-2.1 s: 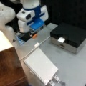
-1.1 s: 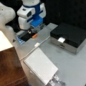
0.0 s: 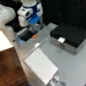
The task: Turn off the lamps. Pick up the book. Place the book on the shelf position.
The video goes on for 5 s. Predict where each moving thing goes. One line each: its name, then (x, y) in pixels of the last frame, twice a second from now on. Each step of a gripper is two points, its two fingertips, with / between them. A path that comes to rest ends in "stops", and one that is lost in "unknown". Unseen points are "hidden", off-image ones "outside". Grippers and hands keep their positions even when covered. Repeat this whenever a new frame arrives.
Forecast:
gripper: (29, 28)/(37, 22) (30, 28)/(37, 22) (30, 28)/(36, 23) (29, 28)/(36, 23) (30, 28)/(35, 24) (32, 28)/(33, 27) (33, 31)/(33, 31) (34, 33)/(34, 33) (36, 36)/(36, 36) (37, 39)/(37, 39) (38, 41)/(38, 41)

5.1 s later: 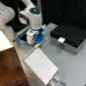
gripper: (38, 41)/(38, 41) (38, 43)/(38, 42) (39, 43)/(39, 43) (38, 42)/(38, 42) (36, 39)/(36, 39) (35, 36)/(35, 36) (34, 33)/(34, 33) (33, 30)/(33, 30) (30, 32)/(35, 28) (28, 32)/(36, 28) (32, 33)/(40, 29)

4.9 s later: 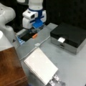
gripper: (31, 32)/(39, 29) (37, 36)/(45, 32) (37, 38)/(44, 36) (38, 41)/(43, 40) (39, 46)/(43, 46) (42, 50)/(45, 51) (42, 52)/(44, 53) (41, 51)/(43, 52) (42, 52)/(42, 54) (41, 53)/(40, 54) (41, 53)/(38, 53)

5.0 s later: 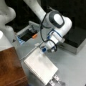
white spiral notebook: (41, 66) (41, 66) (41, 66) (41, 65) (41, 65) (40, 64) (41, 61) (43, 57) (43, 52) (42, 46) (41, 44)
gripper: (41, 53)/(38, 53) (41, 53)/(38, 53) (39, 53)/(38, 53) (38, 53)/(38, 53) (38, 53)/(38, 53) (38, 52)/(38, 52) (39, 50)/(39, 50) (43, 44)/(42, 44) (43, 38)/(43, 38) (44, 32)/(43, 32) (43, 30)/(43, 30)

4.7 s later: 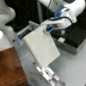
white spiral notebook: (42, 46) (40, 42) (37, 36) (31, 32) (23, 31) (15, 35) (7, 39) (1, 42) (0, 45) (0, 50) (0, 56)
gripper: (44, 31)/(43, 31) (43, 28)/(42, 28) (40, 20)/(40, 20) (37, 16)/(36, 16) (29, 15)/(29, 15) (22, 19)/(22, 19) (14, 24)/(14, 24) (7, 26)/(7, 26) (2, 29)/(2, 29) outside outside

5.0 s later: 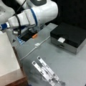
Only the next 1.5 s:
gripper: outside (7, 22)/(11, 22) (13, 20)/(21, 16) (22, 25)/(31, 17)

